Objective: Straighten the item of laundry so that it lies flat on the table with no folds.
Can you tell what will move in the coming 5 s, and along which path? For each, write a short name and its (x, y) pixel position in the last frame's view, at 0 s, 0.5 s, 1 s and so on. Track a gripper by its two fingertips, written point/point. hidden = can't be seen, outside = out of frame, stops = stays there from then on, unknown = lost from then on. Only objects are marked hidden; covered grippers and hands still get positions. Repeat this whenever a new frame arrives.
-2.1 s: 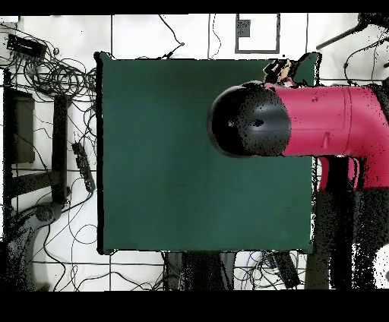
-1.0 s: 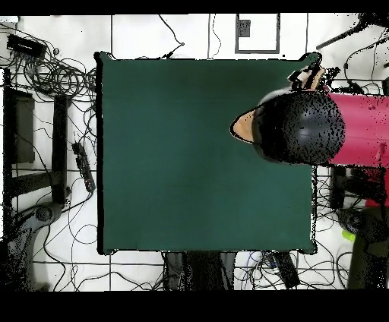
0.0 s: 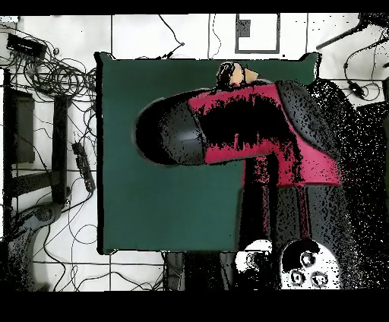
tan towel: (228, 114) (216, 122) stops
gripper: (234, 99)/(234, 99) (215, 103)/(230, 92) (229, 99)/(245, 91) (257, 92)/(275, 87) (270, 82)/(285, 81) (267, 87)/(280, 88) (257, 84)/(269, 86) (240, 77)/(250, 80) (238, 68)/(247, 72) (244, 78)/(252, 82) (241, 78)/(246, 82)

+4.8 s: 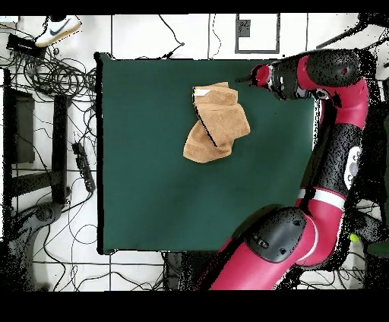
gripper: (243, 80)/(250, 83) (239, 76)/(244, 80) (237, 76)/(242, 81) (239, 88)/(246, 91) (240, 85)/(247, 88) (230, 72)/(236, 77) (229, 73)/(235, 77) (241, 84)/(248, 85) (247, 83)/(253, 82) (254, 98)/(260, 94) (258, 107)/(265, 101)

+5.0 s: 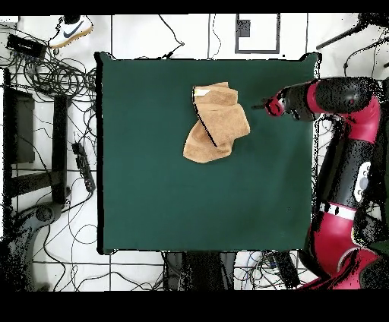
gripper: (256, 106)/(263, 100) (237, 95)/(245, 92) (214, 96)/(220, 94) (204, 106)/(210, 104) (213, 101)/(220, 100) (225, 99)/(232, 99) (232, 101)/(239, 102) (238, 103)/(244, 104) (239, 101)/(246, 102) stops

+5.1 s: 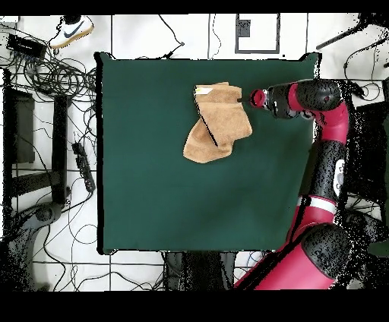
tan towel: (218, 122) (218, 122) (218, 122) (218, 122) (218, 122) (216, 123) (214, 123) (213, 123) (212, 123) (208, 125) (202, 128)
gripper: (241, 99)/(248, 100) (241, 95)/(248, 96) (241, 91)/(248, 91) (240, 87)/(248, 88) (238, 88)/(246, 89) (229, 91)/(235, 92) (224, 92)/(231, 94) (223, 93)/(230, 94) (220, 93)/(226, 95) (207, 95)/(213, 96) (198, 94)/(204, 95)

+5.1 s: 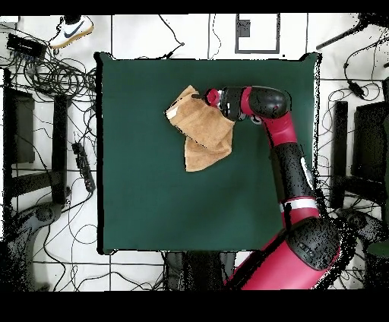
gripper: (195, 94)/(200, 95) (196, 95)/(196, 95) (195, 95)/(196, 95) (193, 95)/(199, 96) (191, 98)/(201, 98) (213, 95)/(224, 91) (250, 74)/(261, 70) (269, 65)/(282, 62) (270, 76)/(283, 80) (285, 83)/(295, 91) (278, 85)/(285, 93)

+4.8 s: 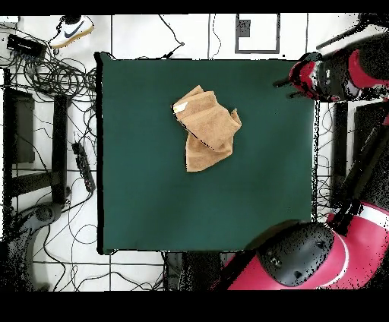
gripper: (283, 86)/(292, 94) (273, 83)/(279, 91) (268, 70)/(275, 77) (257, 65)/(264, 72) (241, 72)/(249, 78) (238, 70)/(246, 75) (238, 80)/(247, 84) (238, 91)/(249, 94) (230, 100)/(240, 103) (220, 111)/(231, 113) (221, 115)/(231, 116)

